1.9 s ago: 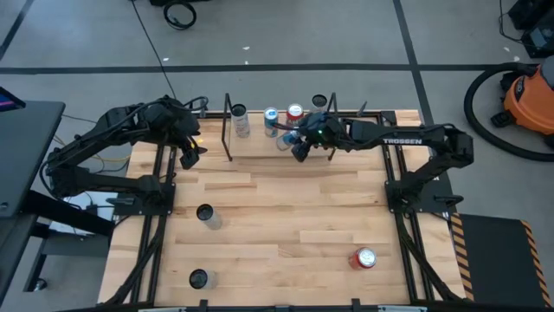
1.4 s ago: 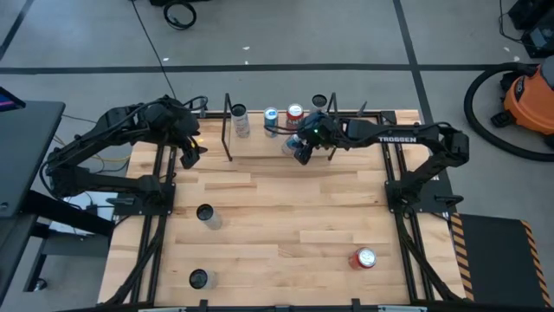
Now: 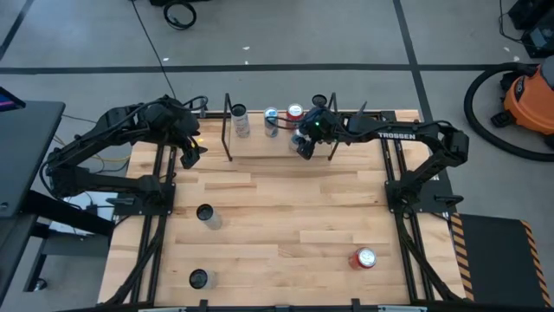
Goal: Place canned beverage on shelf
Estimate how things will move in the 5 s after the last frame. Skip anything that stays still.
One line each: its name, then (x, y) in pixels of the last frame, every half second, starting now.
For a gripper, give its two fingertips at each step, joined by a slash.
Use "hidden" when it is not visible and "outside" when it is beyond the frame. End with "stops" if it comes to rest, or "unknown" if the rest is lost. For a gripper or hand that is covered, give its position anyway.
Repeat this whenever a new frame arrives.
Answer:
blue and silver can: (298, 140) (298, 139) (299, 139) (299, 139) (299, 139) (299, 139) (297, 139) (294, 138) (287, 140) (281, 142) (278, 143)
robot's right gripper: (296, 140)/(304, 128) (297, 138)/(305, 126) (296, 139)/(305, 126) (297, 132)/(307, 118) (308, 139)/(317, 126) (307, 140)/(313, 133) (307, 132)/(312, 127) (302, 132)/(307, 127) (294, 136)/(298, 131) (288, 136)/(293, 132) (284, 135)/(289, 131)

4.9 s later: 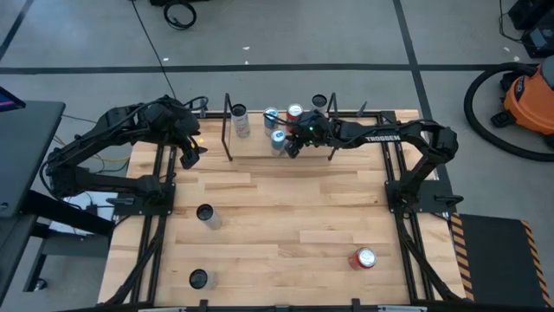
robot's right gripper: (285, 136)/(290, 132) (292, 136)/(297, 132) (287, 143)/(292, 138) (285, 141)/(289, 136) (282, 141)/(287, 137) (279, 140)/(283, 136) (280, 145)/(283, 140) (284, 139)/(286, 134) (282, 148)/(284, 142) (280, 166)/(281, 150) (268, 183)/(267, 160)

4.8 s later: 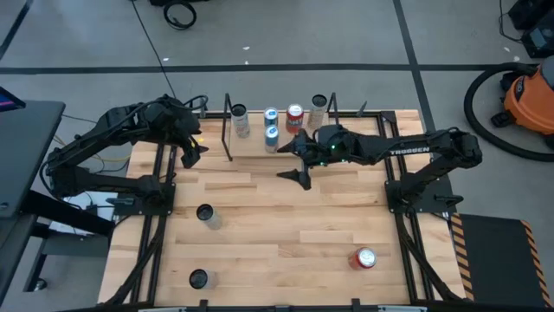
robot's left gripper: (202, 133)/(209, 149) (202, 133)/(209, 149) (199, 143)/(206, 157) (202, 165)/(208, 180) (203, 185)/(209, 201) (204, 197)/(211, 215) (199, 194)/(207, 211) (204, 202)/(211, 219) (202, 197)/(208, 215) (201, 196)/(206, 213) (206, 201)/(209, 219)
robot's right gripper: (276, 175)/(276, 153) (258, 192)/(257, 169) (254, 202)/(252, 179) (254, 202)/(252, 179) (254, 202)/(252, 179) (254, 203)/(252, 179) (255, 208)/(252, 185) (255, 210)/(252, 186) (256, 215)/(252, 191) stops

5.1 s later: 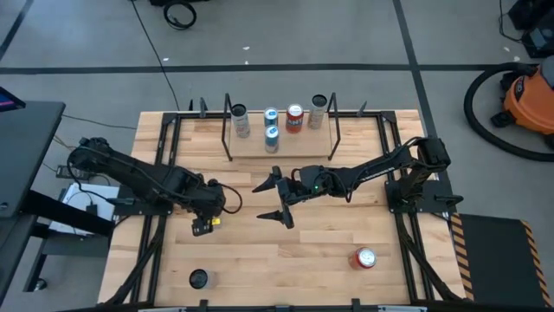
silver can with black lid: (209, 217) (209, 217) (210, 218) (212, 219) (221, 212) (240, 195) (260, 178) (265, 177) stops
robot's left gripper: (207, 203)/(210, 221) (201, 206)/(205, 223) (206, 211)/(209, 227) (211, 211)/(212, 226) (222, 205)/(222, 220) (237, 177)/(238, 192) (255, 170)/(255, 186) (264, 170)/(263, 186) stops
robot's right gripper: (257, 216)/(252, 192) (257, 216)/(252, 192) (257, 216)/(252, 192) (256, 214)/(253, 190) (259, 210)/(258, 186) (267, 200)/(266, 176) (263, 186)/(263, 162) (264, 187)/(264, 164) (264, 186)/(265, 166) (265, 185)/(265, 166) (266, 190)/(266, 169)

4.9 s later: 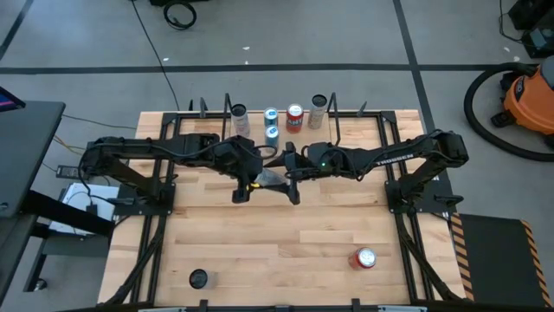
silver can with black lid: (267, 178) (268, 178) (267, 177) (266, 176) (273, 152) (282, 144) (291, 145) (291, 144) (296, 141) stops
robot's left gripper: (265, 170)/(264, 186) (266, 169)/(265, 185) (266, 168)/(264, 187) (261, 162)/(260, 182) (238, 150)/(238, 171) (230, 151)/(229, 171) stops
robot's right gripper: (265, 188)/(265, 168) (267, 193)/(266, 170) (267, 189)/(267, 172) (266, 185)/(268, 170) (271, 163)/(278, 148) (279, 152)/(288, 141) (286, 152)/(296, 143) (286, 151)/(297, 143) (292, 145)/(304, 139) (292, 143)/(304, 137) (292, 150)/(305, 143)

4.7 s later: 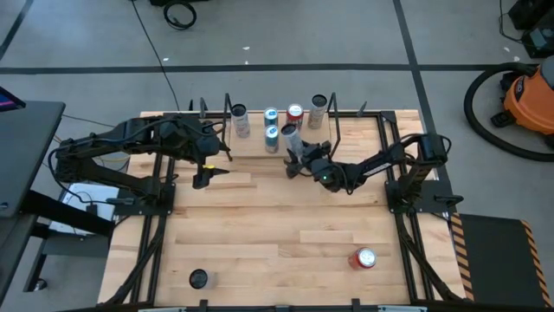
silver can with black lid: (293, 141) (300, 141) (287, 160) (273, 185) (269, 185) (270, 189) (269, 196) stops
robot's left gripper: (230, 151)/(229, 171) (230, 151)/(229, 171) (230, 151)/(229, 171) (230, 150)/(229, 171) (230, 150)/(230, 171) (231, 150)/(230, 171) (231, 150)/(230, 171) (231, 150)/(230, 171) (224, 138)/(228, 157) (219, 129)/(225, 146) (217, 129)/(224, 147)
robot's right gripper: (289, 148)/(300, 140) (294, 147)/(307, 141) (281, 166)/(291, 156) (271, 191)/(274, 177) (268, 194)/(269, 180) (269, 194)/(271, 180) (270, 196)/(272, 181) (268, 192)/(268, 176) (263, 190)/(264, 173) (261, 196)/(262, 180) (260, 204)/(260, 187)

